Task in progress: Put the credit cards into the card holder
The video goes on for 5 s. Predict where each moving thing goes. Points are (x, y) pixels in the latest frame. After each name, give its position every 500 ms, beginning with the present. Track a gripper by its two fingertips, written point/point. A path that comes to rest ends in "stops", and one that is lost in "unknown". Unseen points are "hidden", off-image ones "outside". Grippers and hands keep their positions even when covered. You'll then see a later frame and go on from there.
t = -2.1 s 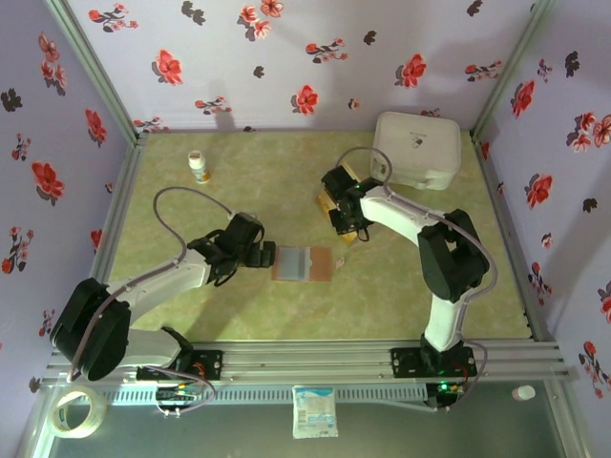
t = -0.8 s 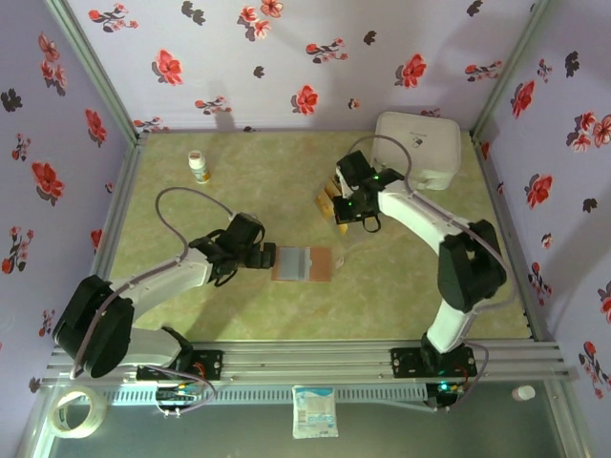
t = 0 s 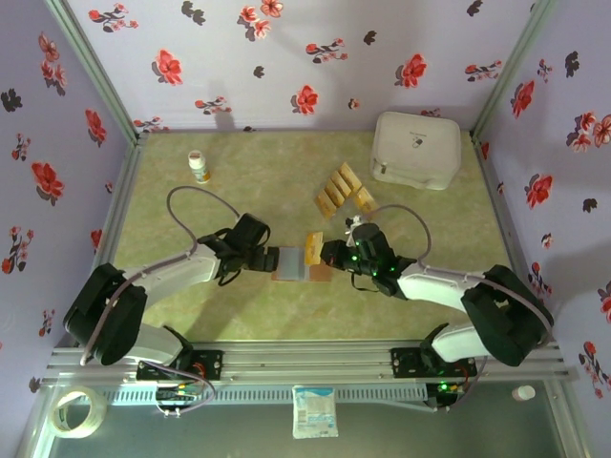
gold credit card: (313, 248) (315, 249) (315, 250) (313, 252) (311, 253) (309, 255) (308, 257) (308, 259) (308, 261) stops
robot's right gripper: (322, 249)/(322, 249) (323, 250)/(323, 250) (323, 252)/(323, 252) (320, 254)/(320, 254) (318, 255)/(318, 255) (316, 256)/(316, 256) (318, 260)/(318, 260) (319, 262)/(319, 262) (317, 264)/(317, 264) stops

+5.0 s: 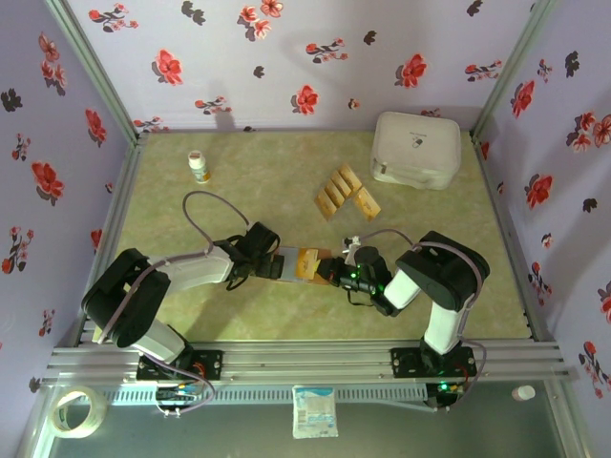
robot's right gripper: (315, 266)/(315, 266) (315, 268)/(315, 268) (315, 269)/(315, 269) (312, 268)/(312, 268) (308, 264)/(314, 268) (312, 259)/(327, 263) (330, 257)/(334, 257) (330, 261)/(330, 261) (324, 263)/(324, 263) (317, 263)/(317, 263) (319, 256)/(319, 256)

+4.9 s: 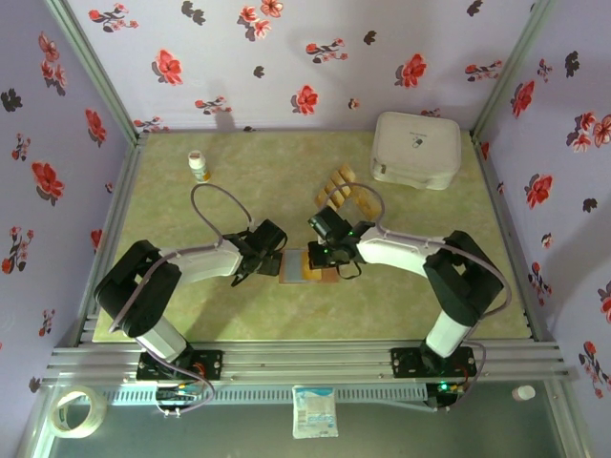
gold credit card: (312, 265) (312, 265) (308, 266) (298, 266) (293, 266) stops
robot's left gripper: (239, 255)/(271, 261) (239, 255)/(271, 261) (240, 255)/(272, 261) (240, 255)/(272, 261) (240, 255)/(272, 261) (241, 254)/(274, 260) (237, 260)/(270, 266) (239, 260)/(271, 267) (239, 260)/(271, 267) (236, 259)/(269, 265) (227, 249)/(262, 252)
robot's right gripper: (316, 259)/(316, 259) (326, 261)/(326, 261) (321, 264)/(321, 264) (310, 264)/(310, 264) (304, 262)/(304, 262) (309, 262)/(309, 262) (309, 266)/(309, 266) (305, 267)/(305, 267) (302, 268)/(302, 268) (299, 258)/(313, 257) (329, 251)/(348, 252)

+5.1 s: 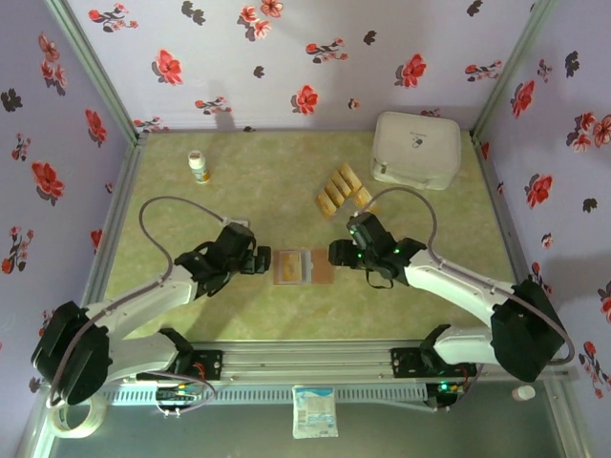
gold credit card: (290, 267) (290, 267) (287, 267) (284, 267) (281, 267) (278, 266) (276, 266) (275, 266) (275, 266) (277, 265) (287, 264)
tan leather card holder: (304, 267) (304, 267) (300, 267) (296, 266) (293, 266) (291, 265) (289, 265) (288, 265) (288, 265) (289, 264) (297, 264)
robot's left gripper: (229, 250)/(263, 252) (253, 251)/(284, 254) (263, 257)/(292, 260) (265, 258)/(293, 261) (265, 254)/(294, 257) (283, 238)/(311, 242) (257, 246)/(286, 245) (256, 256)/(285, 255) (258, 256)/(286, 255) (263, 254)/(291, 254) (278, 245)/(304, 244)
robot's right gripper: (334, 252)/(354, 254) (340, 259)/(353, 260) (340, 259)/(340, 259) (335, 259)/(335, 259) (334, 261)/(334, 261) stops

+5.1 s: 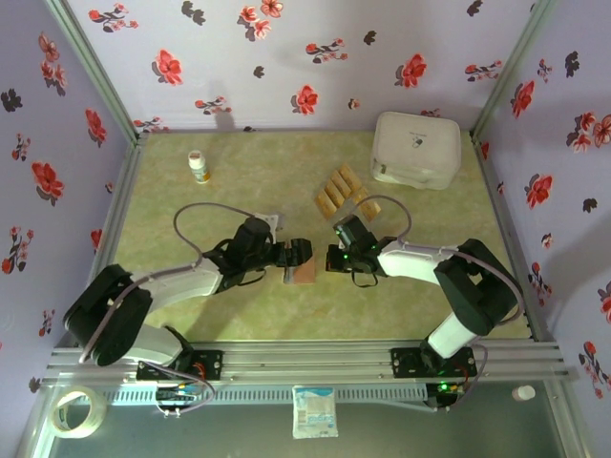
robot's left gripper: (285, 248)/(311, 247) (294, 251)/(319, 248) (312, 254)/(338, 252) (313, 260)/(341, 255) (303, 230)/(333, 225) (253, 223)/(283, 215) (244, 232)/(274, 224) (246, 234)/(276, 228) (247, 250)/(276, 245) (257, 232)/(288, 231) (260, 239)/(291, 243)
robot's right gripper: (330, 261)/(330, 261) (332, 254)/(345, 256) (351, 265)/(364, 267) (355, 271)/(369, 273) (345, 271)/(357, 272) (297, 255)/(304, 255) (301, 266)/(301, 266) (307, 277)/(307, 277) (307, 270)/(307, 270) (313, 271)/(313, 271) (312, 271)/(312, 271)

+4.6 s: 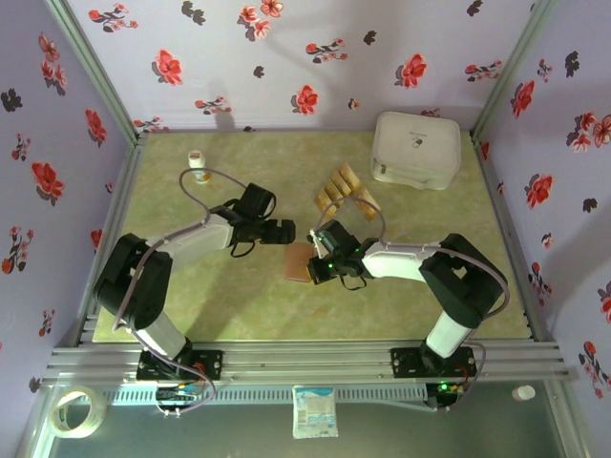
robot's left gripper: (258, 233)/(289, 233) (259, 239)/(290, 245) stops
robot's right gripper: (313, 271)/(313, 271) (312, 271)/(312, 271) (309, 266)/(318, 264) (320, 259)/(333, 259) (323, 255)/(330, 255) (325, 257)/(329, 257) (323, 257)/(323, 257) (304, 253)/(304, 253) (301, 254)/(301, 254) (300, 258)/(300, 258) (300, 260)/(300, 260)

